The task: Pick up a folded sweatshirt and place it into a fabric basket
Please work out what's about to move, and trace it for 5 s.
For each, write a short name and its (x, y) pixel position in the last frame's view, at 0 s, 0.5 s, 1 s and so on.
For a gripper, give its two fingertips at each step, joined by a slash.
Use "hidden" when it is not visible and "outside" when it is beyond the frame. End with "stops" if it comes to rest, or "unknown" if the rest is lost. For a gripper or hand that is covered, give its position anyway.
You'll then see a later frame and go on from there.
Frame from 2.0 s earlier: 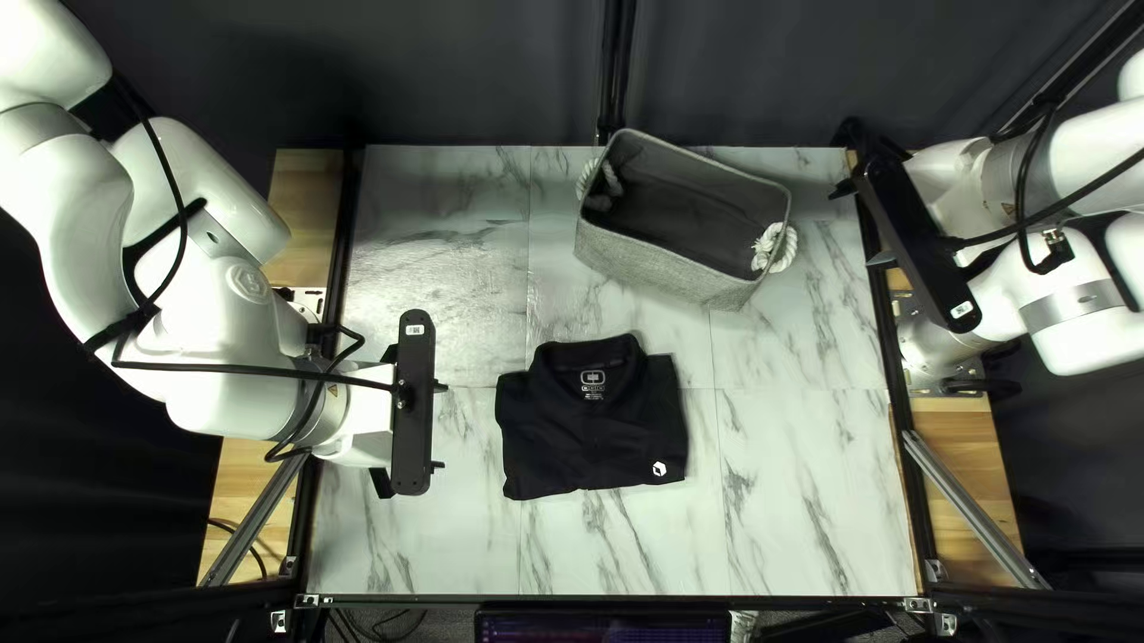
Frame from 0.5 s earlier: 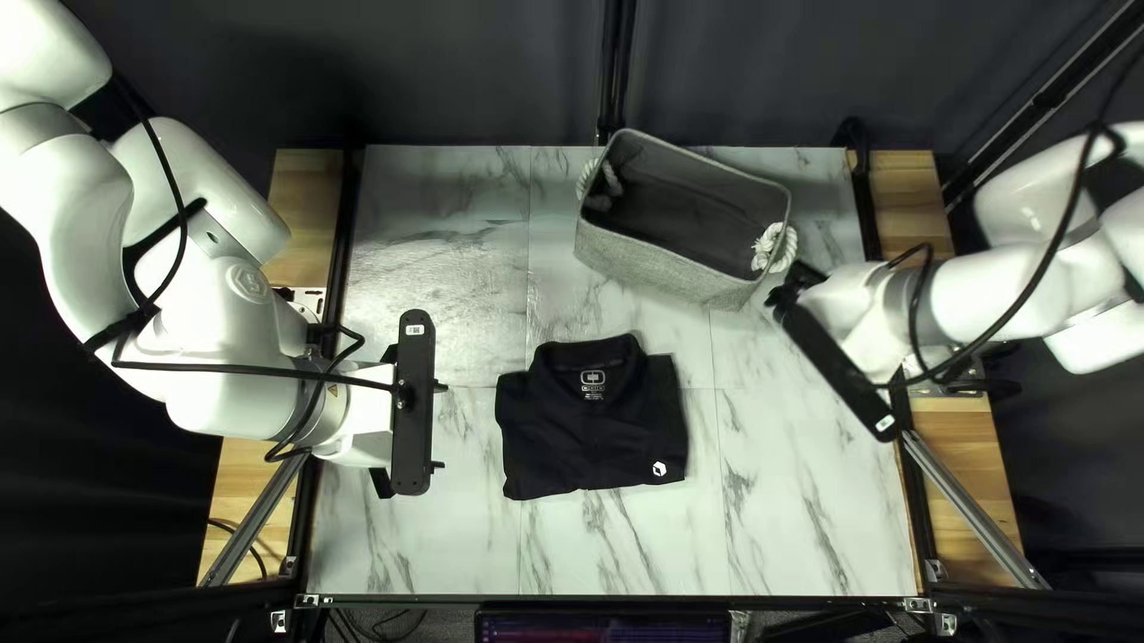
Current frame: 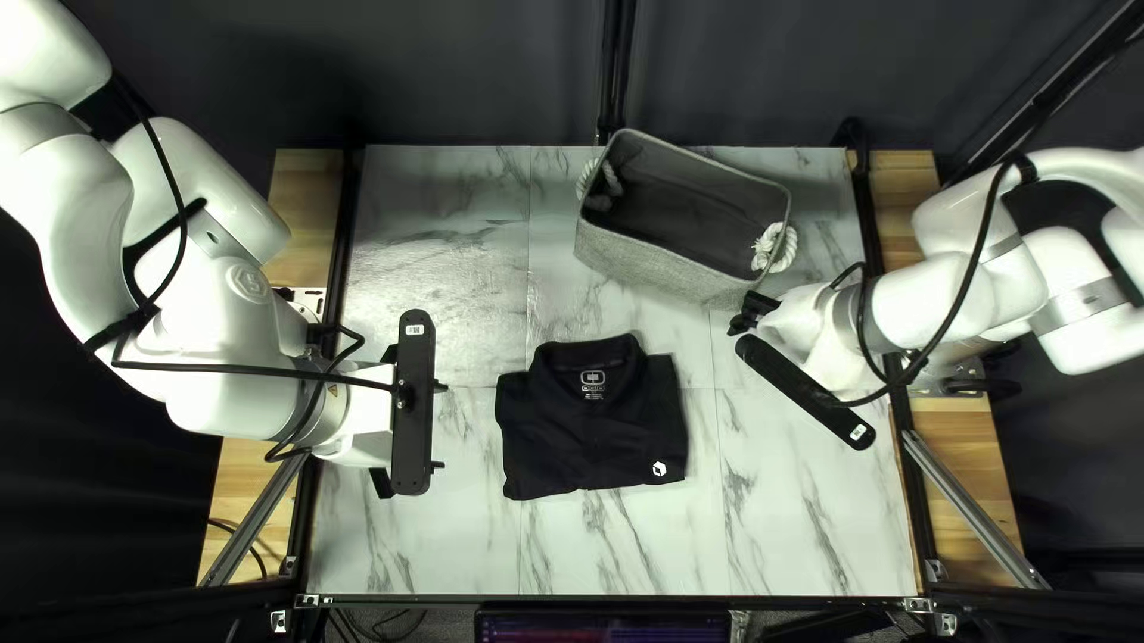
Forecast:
right gripper: (727, 332)/(783, 375) (726, 333)/(782, 375) (702, 342)/(754, 379) (677, 352)/(731, 379) (657, 357)/(713, 378) (648, 359)/(702, 377) (642, 363)/(694, 379) (642, 364)/(695, 377) (643, 363)/(697, 375) (642, 366)/(693, 379) (640, 370)/(690, 382)

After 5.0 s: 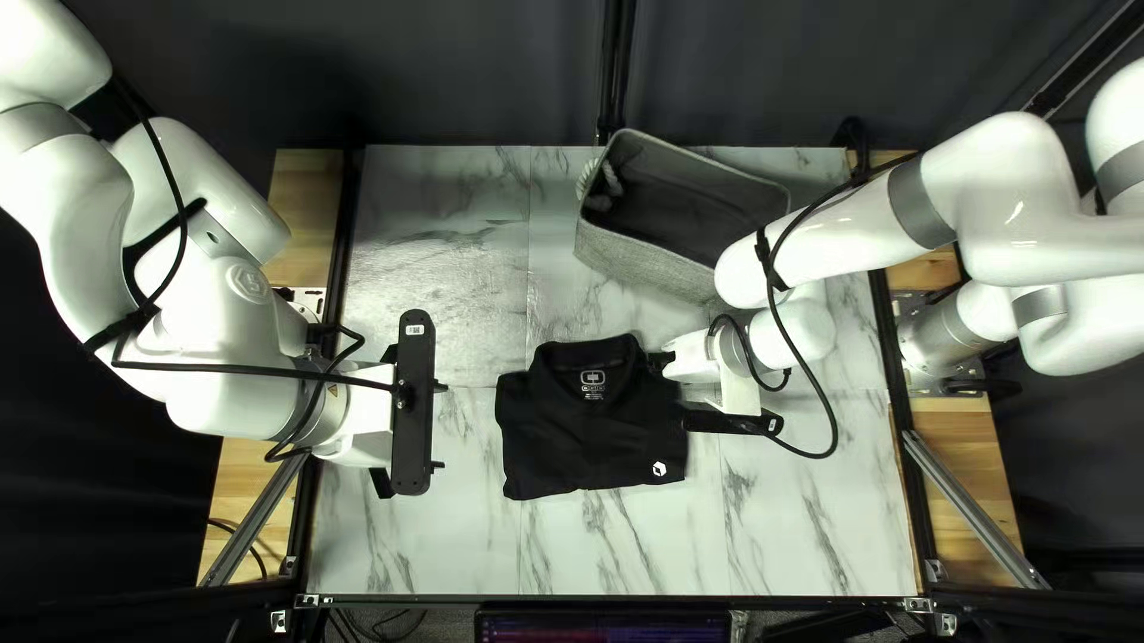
right gripper: (640, 370)/(690, 382) (644, 374)/(679, 382) (646, 378)/(669, 385) (648, 382)/(659, 387) (647, 383)/(654, 386) (645, 379)/(652, 382) (645, 379)/(652, 382) (645, 380)/(652, 384) (640, 377)/(669, 388) (638, 377)/(675, 388) (637, 377)/(682, 388)

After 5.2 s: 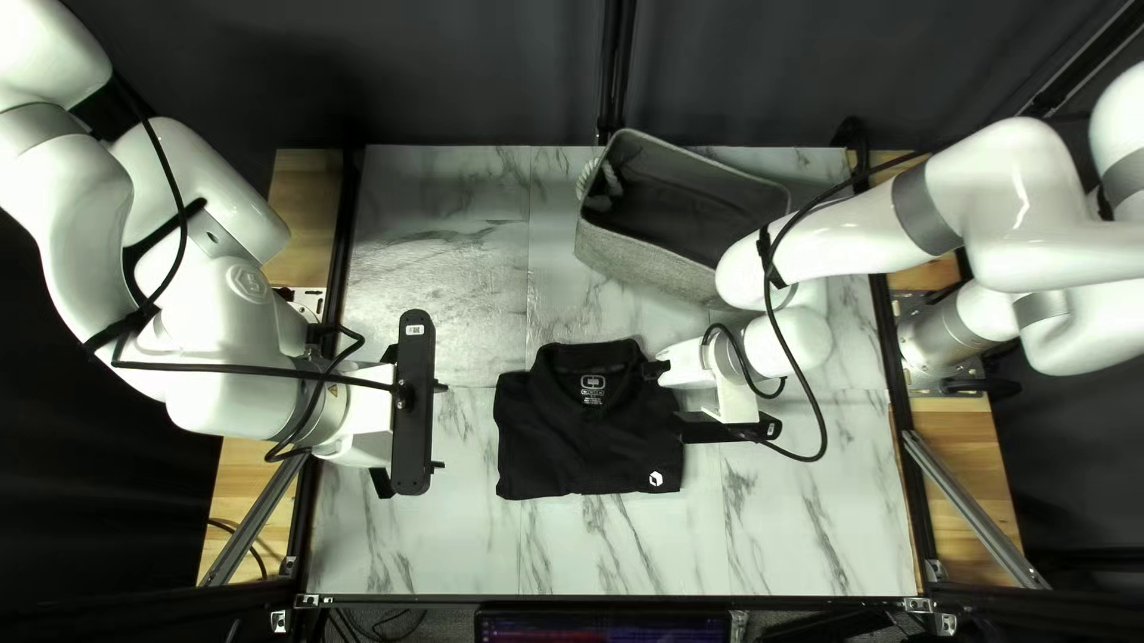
left gripper: (445, 388)/(443, 464) (445, 388)/(443, 464) (445, 388)/(443, 464) (445, 388)/(443, 464) (445, 388)/(443, 464) (445, 388)/(443, 464) (450, 390)/(448, 467) (476, 399)/(465, 473) (505, 384)/(462, 444) (509, 369)/(477, 433) (524, 373)/(498, 436)
right gripper: (636, 377)/(685, 388) (635, 375)/(683, 386) (638, 375)/(677, 384) (648, 379)/(662, 384) (648, 381)/(655, 385) (647, 383)/(654, 386) (652, 386)/(659, 390) (659, 394)/(666, 398) (663, 400)/(670, 404) stops

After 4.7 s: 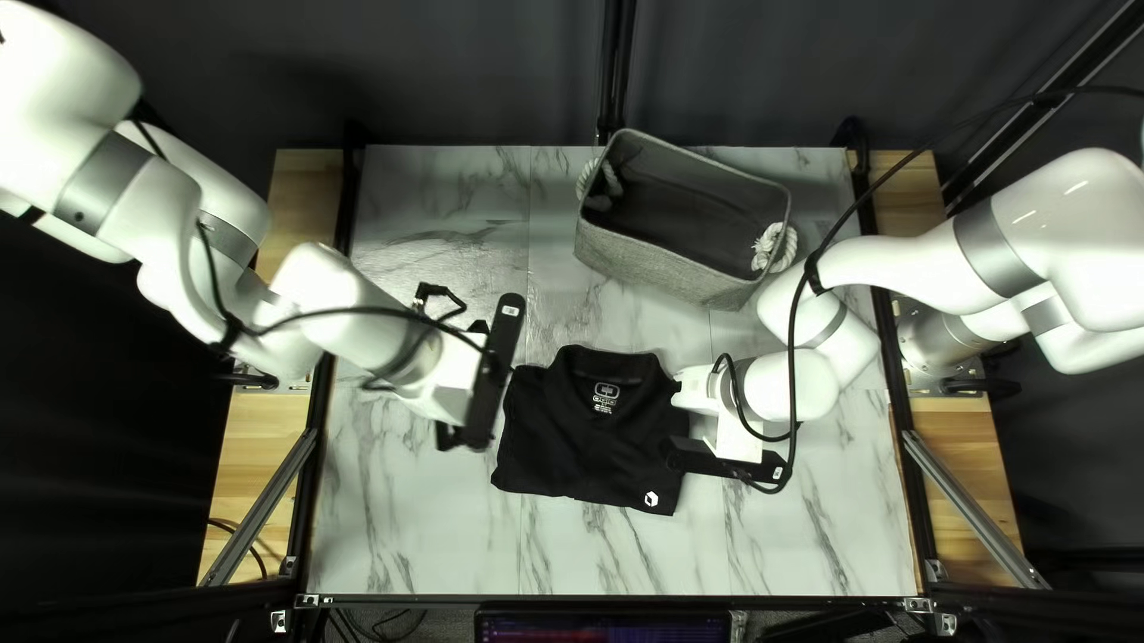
folded black collared shirt: (592, 430) (592, 431) (593, 432) (594, 432) (594, 432) (594, 432) (594, 432) (594, 432) (595, 431) (602, 412) (612, 368)
left gripper: (511, 372)/(490, 441) (532, 373)/(502, 434) (552, 375)/(514, 426) (566, 374)/(524, 417) (563, 370)/(524, 413) (560, 371)/(522, 413) (558, 376)/(524, 413) (556, 380)/(527, 413) (544, 395)/(537, 403) (549, 378)/(543, 383) (553, 331)/(547, 335)
right gripper: (665, 400)/(672, 404) (666, 402)/(673, 406) (666, 404)/(673, 407) (667, 405)/(674, 409) (665, 404)/(672, 407) (667, 405)/(674, 409) (667, 405)/(674, 409) (667, 405)/(674, 409) (670, 402)/(677, 406) (681, 378)/(686, 383) (696, 340)/(701, 346)

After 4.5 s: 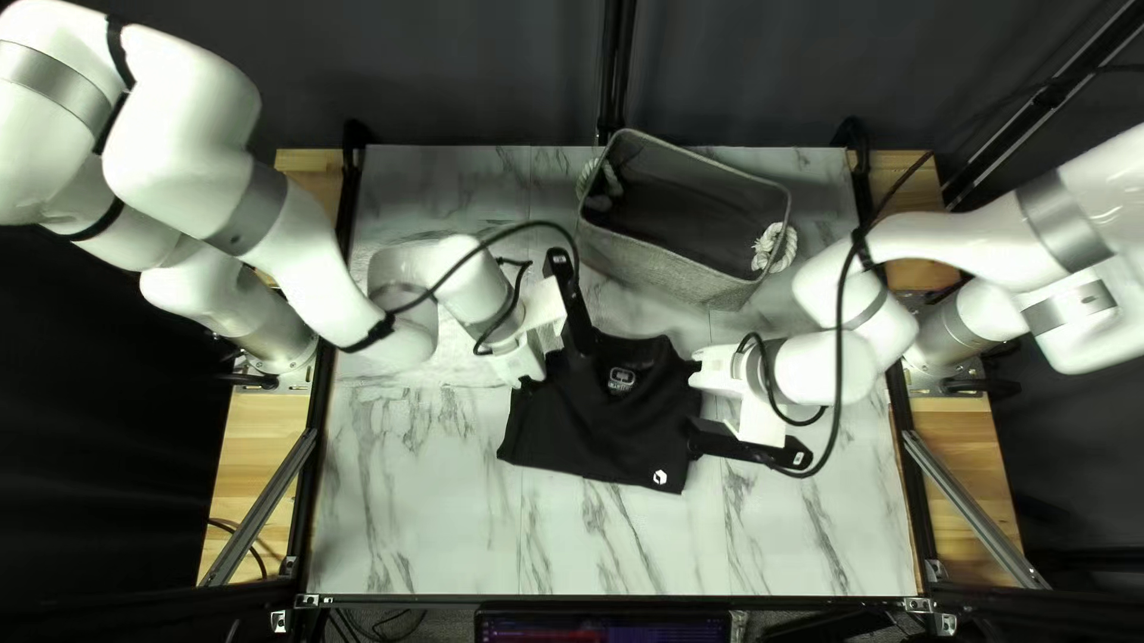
folded black collared shirt: (602, 411) (612, 366) (622, 321) (638, 273) (662, 220) (682, 178) (687, 183) (692, 188) (690, 193) stops
left gripper: (549, 377)/(543, 382) (553, 329)/(547, 333) (557, 281)/(550, 285) (570, 226)/(563, 229) (594, 162)/(587, 164) (616, 112)/(609, 114) (632, 117)/(625, 119) (647, 122)/(640, 124) (640, 128)/(633, 130) (626, 133)/(619, 135) (623, 139)/(616, 141)
right gripper: (681, 377)/(686, 382) (697, 338)/(702, 345) (713, 300)/(717, 307) (736, 250)/(739, 257) (767, 186)/(771, 193) (792, 136)/(795, 143) (791, 144)/(795, 151) (790, 152)/(794, 159) (768, 156)/(772, 163) (752, 158)/(756, 166) (761, 169)/(765, 176)

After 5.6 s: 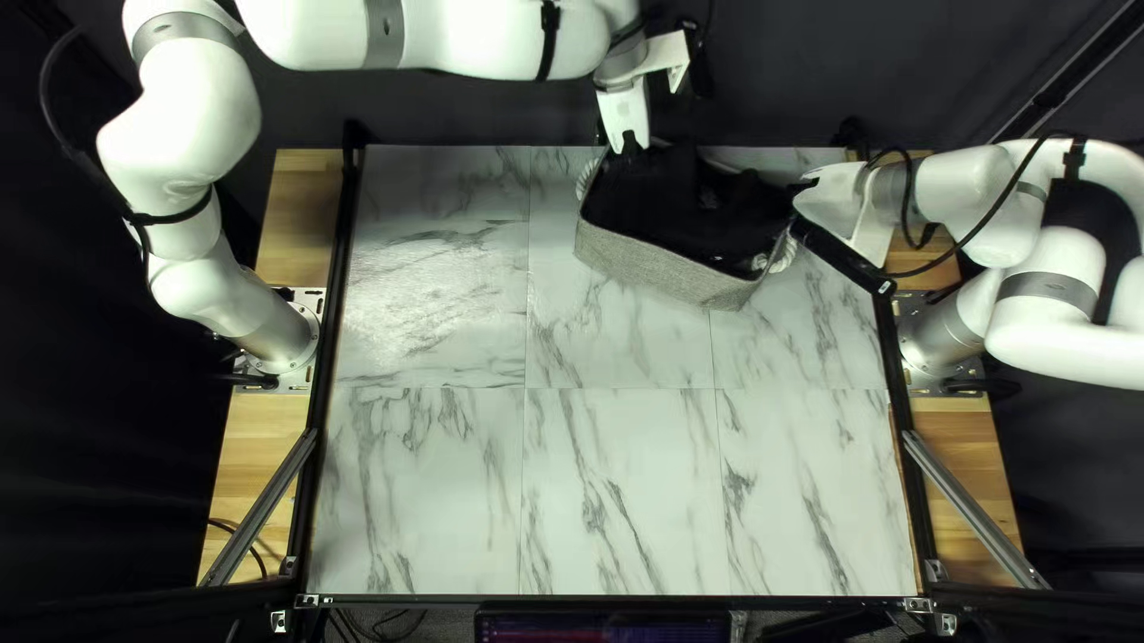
left gripper: (636, 154)/(629, 155) (632, 163)/(625, 164) (628, 172)/(621, 174) (626, 179)/(615, 183) (627, 185)/(608, 191) (619, 184)/(591, 203) (598, 176)/(562, 217) (523, 211)/(498, 277) (467, 255)/(447, 322) (458, 261)/(438, 327) (457, 260)/(437, 326)
right gripper: (781, 195)/(785, 202) (770, 192)/(773, 199) (759, 189)/(762, 196) (750, 187)/(757, 197) (745, 185)/(759, 201) (747, 181)/(772, 208) (759, 173)/(800, 216) (783, 124)/(823, 188) (811, 66)/(838, 140) (814, 54)/(840, 128) (814, 50)/(839, 124)

